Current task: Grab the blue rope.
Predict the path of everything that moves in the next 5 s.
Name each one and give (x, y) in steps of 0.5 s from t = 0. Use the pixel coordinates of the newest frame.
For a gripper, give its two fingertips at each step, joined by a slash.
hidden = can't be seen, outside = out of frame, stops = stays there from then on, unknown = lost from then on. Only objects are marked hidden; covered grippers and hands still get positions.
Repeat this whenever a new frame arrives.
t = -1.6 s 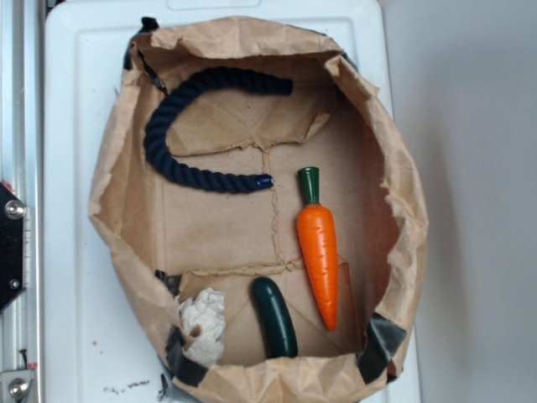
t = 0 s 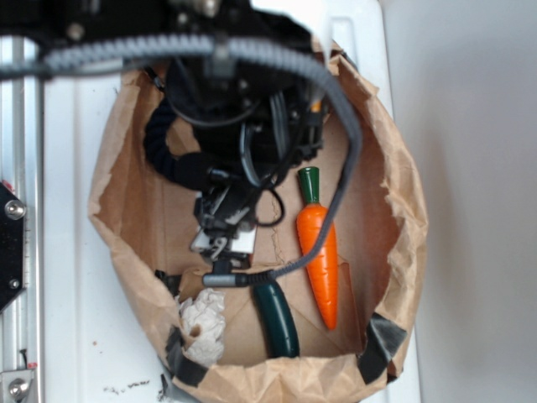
dark blue rope: (208, 128) (208, 128) (208, 128) (208, 128) (208, 128) (208, 128) (208, 129) (209, 132) (213, 138) (211, 139) (212, 157)
black robot gripper: (248, 134)/(230, 210) (237, 138)/(222, 210) (229, 140)/(219, 210) (227, 141)/(218, 210) (226, 145)/(216, 213) (225, 150)/(214, 216) (226, 154)/(216, 215) (226, 164)/(217, 209) (223, 176)/(218, 196) (220, 174)/(215, 194) (230, 192)/(224, 213)

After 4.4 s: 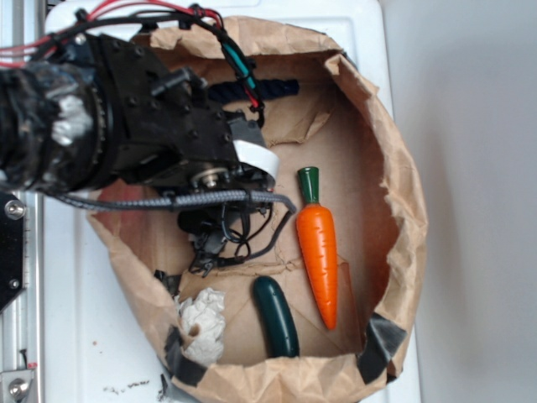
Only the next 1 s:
dark blue rope: (213, 138) (208, 150) (225, 184)
black robot gripper: (223, 175)/(218, 195) (221, 182)/(215, 203) (267, 232)/(261, 256)

